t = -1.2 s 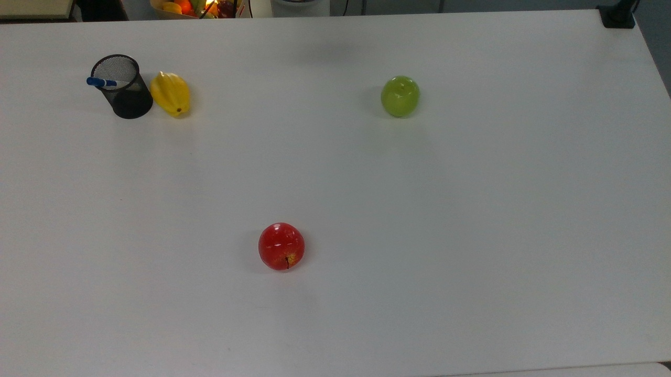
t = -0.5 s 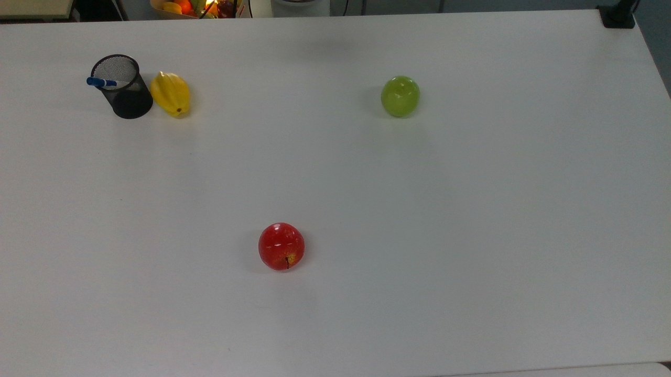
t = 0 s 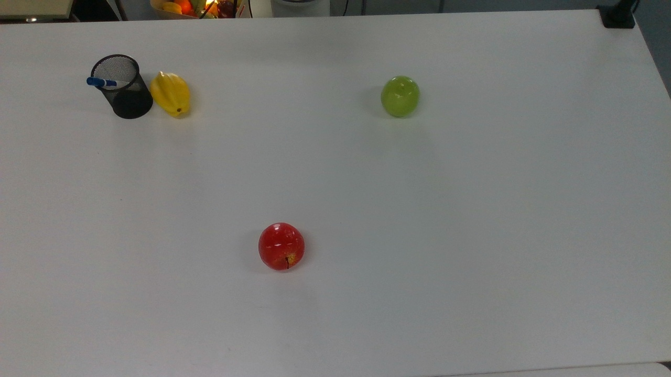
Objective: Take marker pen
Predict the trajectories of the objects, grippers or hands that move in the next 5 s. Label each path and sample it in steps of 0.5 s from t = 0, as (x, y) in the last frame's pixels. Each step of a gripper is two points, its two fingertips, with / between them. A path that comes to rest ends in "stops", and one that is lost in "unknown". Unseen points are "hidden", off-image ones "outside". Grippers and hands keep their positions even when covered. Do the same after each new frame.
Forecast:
blue and white marker pen: (113, 84) (113, 84) (113, 84) (113, 84) (113, 84) (113, 84) (113, 84) (113, 84) (111, 84) (101, 79) (92, 53)
gripper: outside outside/(180, 2) (75, 18)/(120, 34) (71, 40)/(115, 54) (58, 55)/(98, 69) (66, 69)/(101, 83) (77, 78)/(101, 87) (85, 82)/(102, 89) (92, 86)/(100, 89) (77, 83)/(85, 86) (53, 47)/(61, 51)

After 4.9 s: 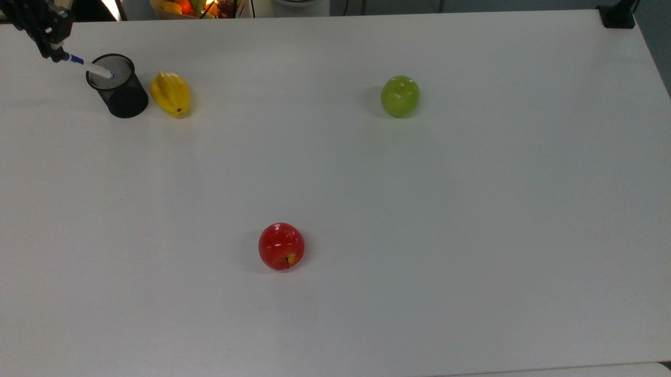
blue and white marker pen: (82, 63) (124, 28) (202, 23) (252, 38) (271, 60) (285, 77) (291, 91) stops
gripper: (55, 59)/(63, 62) (90, 21)/(99, 23) (190, 25)/(199, 26) (237, 48)/(246, 49) (262, 78)/(270, 78) (281, 92)/(289, 92) (288, 106)/(297, 106) (277, 114)/(310, 115) (243, 97)/(290, 102) (200, 47)/(250, 56) (189, 27)/(239, 37)

